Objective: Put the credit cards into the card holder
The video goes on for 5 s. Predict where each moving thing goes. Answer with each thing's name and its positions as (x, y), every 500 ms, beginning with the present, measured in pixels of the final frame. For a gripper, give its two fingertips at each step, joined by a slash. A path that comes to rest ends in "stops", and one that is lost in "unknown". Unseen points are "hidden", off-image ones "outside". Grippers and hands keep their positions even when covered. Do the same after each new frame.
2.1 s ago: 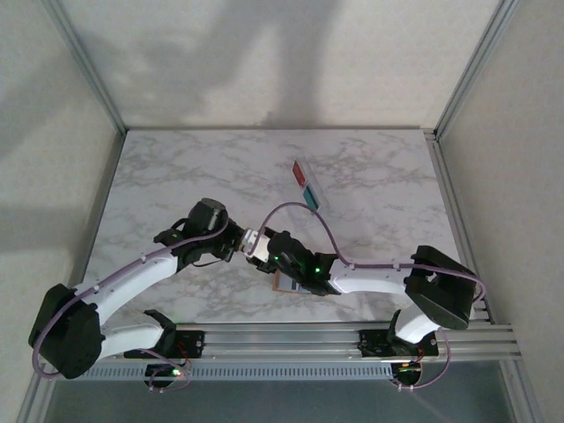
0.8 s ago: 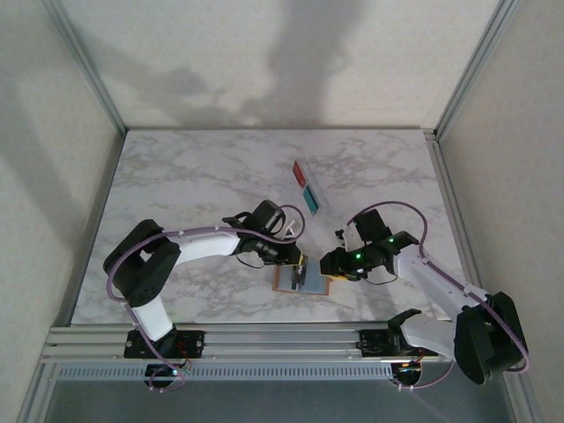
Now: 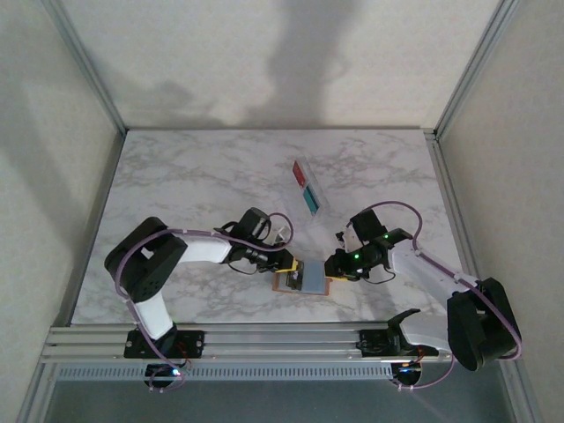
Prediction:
robot's left gripper: (295, 268)/(295, 268) (295, 269)/(295, 269) (295, 270)/(295, 270) (296, 271)/(297, 271) (299, 269)/(299, 269) (300, 269)/(300, 269) (303, 271)/(303, 271) (304, 270)/(305, 270) (309, 270)/(309, 270) (305, 267)/(312, 265) (295, 263)/(306, 260)

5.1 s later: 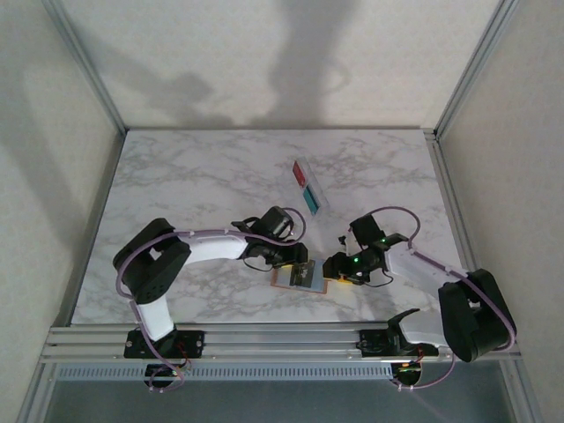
black credit card: (302, 273) (301, 272) (304, 273) (311, 273) (312, 275) stops
robot's left gripper: (294, 263)/(306, 260) (276, 259)/(283, 257) (279, 266)/(283, 265) (279, 267)/(282, 266) (279, 268)/(282, 267) (279, 268)/(282, 267) (276, 268)/(281, 267) (296, 268)/(300, 268) (303, 273)/(307, 273) stops
robot's right gripper: (325, 276)/(338, 280) (309, 270)/(339, 271) (296, 267)/(326, 265) (306, 268)/(337, 265) (303, 265)/(334, 262) (308, 269)/(338, 265) (303, 274)/(328, 273) (313, 286)/(328, 289) (315, 286)/(326, 290) (316, 285)/(324, 288) (316, 284)/(323, 287)

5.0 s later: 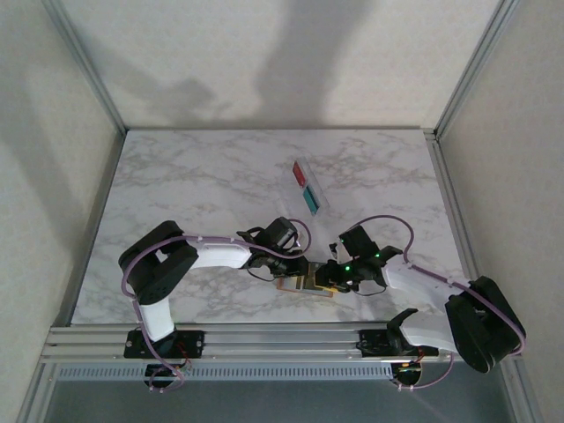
black credit card: (315, 277) (312, 275) (309, 274) (304, 273) (299, 273) stops
robot's left gripper: (304, 273)/(307, 273) (304, 273)/(307, 273) (294, 270)/(297, 269) (277, 266)/(280, 266) (275, 267)/(278, 266) (273, 265)/(276, 264) (271, 266)/(275, 265) (252, 249)/(265, 244) (203, 245)/(228, 232) (188, 253)/(212, 238) (187, 254)/(210, 238)
robot's right gripper: (316, 284)/(323, 286) (315, 281)/(321, 283) (311, 278)/(316, 279) (302, 273)/(308, 274) (295, 273)/(302, 275) (291, 274)/(308, 274) (300, 269)/(325, 266) (308, 221)/(332, 221) (291, 181)/(317, 173) (299, 178)/(323, 167) (309, 174)/(329, 163)

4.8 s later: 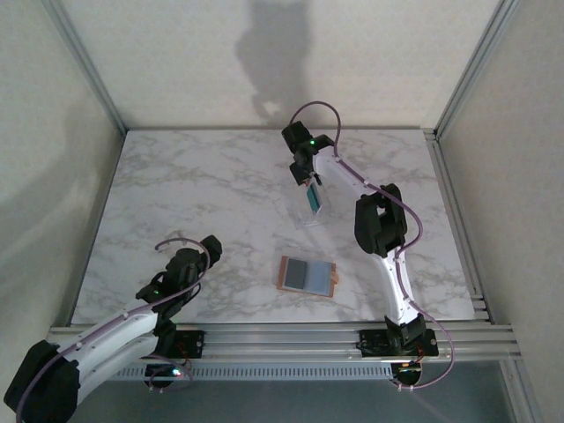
red credit card: (305, 174) (310, 172) hidden hidden hidden (306, 218) (310, 237) (318, 265) (318, 275) (317, 273) (315, 272)
clear plastic card tray with red and teal cards: (308, 190) (311, 189) (315, 189) (317, 188) stops
robot's left gripper: (187, 254)/(210, 238) (187, 257)/(211, 241) (190, 255)/(214, 240) (193, 254)/(219, 239) (193, 253)/(219, 238) (206, 242)/(231, 229) (240, 257)/(261, 247) (264, 270)/(285, 265) (271, 272)/(292, 266) stops
robot's right gripper: (306, 175)/(327, 164) (313, 172)/(329, 162) (318, 169)/(323, 165) (316, 168)/(317, 168) (312, 163)/(312, 163) (316, 194)/(316, 194) (320, 269)/(320, 269) stops

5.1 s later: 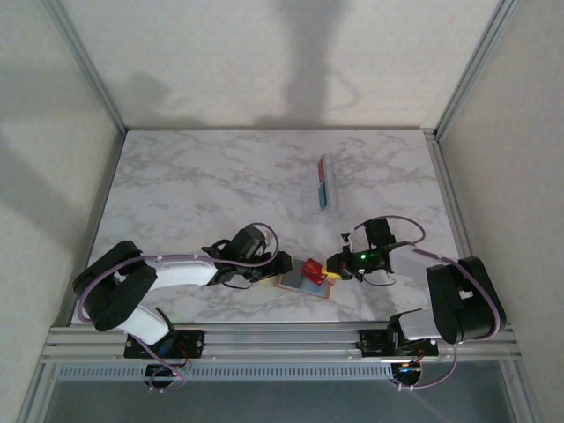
brown card holder with clear sleeves: (304, 278) (313, 278) (319, 278) stops
black credit card: (293, 273) (301, 277) (307, 279) stops
robot's left gripper: (273, 272)/(291, 267) (289, 282)/(307, 278) stops
robot's right gripper: (323, 271)/(323, 271) (327, 273)/(328, 275) (331, 276)/(333, 278) (331, 279)/(332, 280) (329, 283)/(330, 284) (329, 283)/(329, 283) (328, 281)/(329, 281) (325, 283)/(328, 285) (325, 282)/(326, 282) (323, 284)/(327, 286) (321, 287)/(327, 289)

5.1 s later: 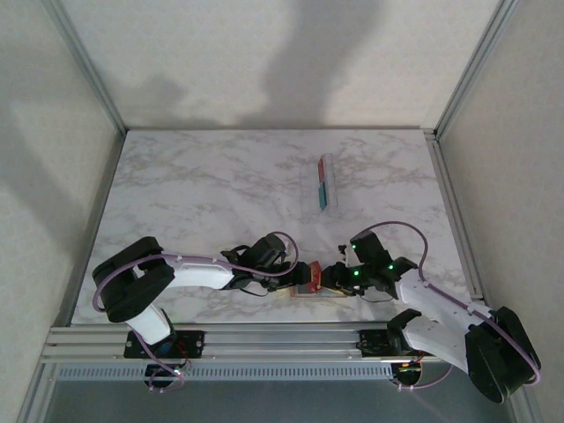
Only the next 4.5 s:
red credit card: (315, 277) (319, 277) (319, 277) (319, 277) (318, 277) (313, 278) (306, 279) (302, 280) stops
robot's left gripper: (292, 284)/(310, 279) (291, 283)/(309, 277) (291, 283)/(309, 277) (292, 283)/(309, 276) (292, 283)/(309, 276) (292, 283)/(309, 276) (292, 283)/(308, 277) (287, 282)/(303, 275) (275, 278)/(285, 274) (276, 279)/(284, 276)
robot's right gripper: (320, 284)/(328, 287) (317, 277)/(329, 279) (318, 280)/(328, 282) (315, 279)/(328, 281) (317, 280)/(328, 282) (316, 282)/(323, 283) (310, 287)/(316, 287) (305, 287)/(312, 288) (302, 283)/(310, 283) (301, 282)/(309, 283)

